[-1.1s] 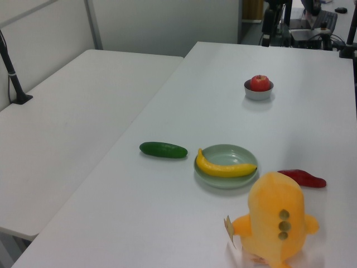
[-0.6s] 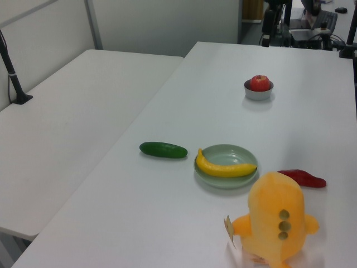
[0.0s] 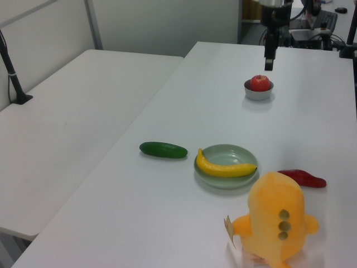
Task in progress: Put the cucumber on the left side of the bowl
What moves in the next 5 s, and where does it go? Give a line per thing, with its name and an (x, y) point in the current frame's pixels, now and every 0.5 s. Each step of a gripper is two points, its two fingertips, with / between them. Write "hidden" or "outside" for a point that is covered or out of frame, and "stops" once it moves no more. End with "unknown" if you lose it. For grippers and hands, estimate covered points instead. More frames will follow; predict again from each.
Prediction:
green cucumber: (163, 150) (163, 150) (163, 150) (163, 150) (163, 150) (162, 136) (181, 113) (215, 90) (242, 85) (254, 91) (256, 99)
gripper: (271, 59)/(267, 69) (220, 91)/(214, 103) (186, 109)/(177, 122) (170, 127)/(161, 141) (169, 141)/(161, 155) (164, 141)/(160, 148) (175, 105)/(170, 112) (211, 88)/(207, 95) (246, 79)/(245, 86) (257, 89)/(256, 95) (258, 97)/(257, 104)

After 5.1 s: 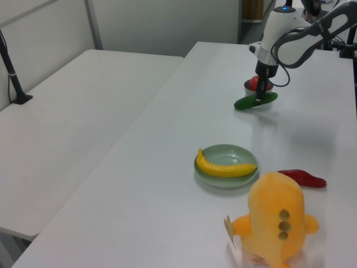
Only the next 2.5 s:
gripper: (258, 98)/(257, 104) (259, 99)/(258, 107) (260, 95)/(258, 108) (255, 84)/(253, 96) (265, 42)/(259, 48) (275, 37)/(267, 43)

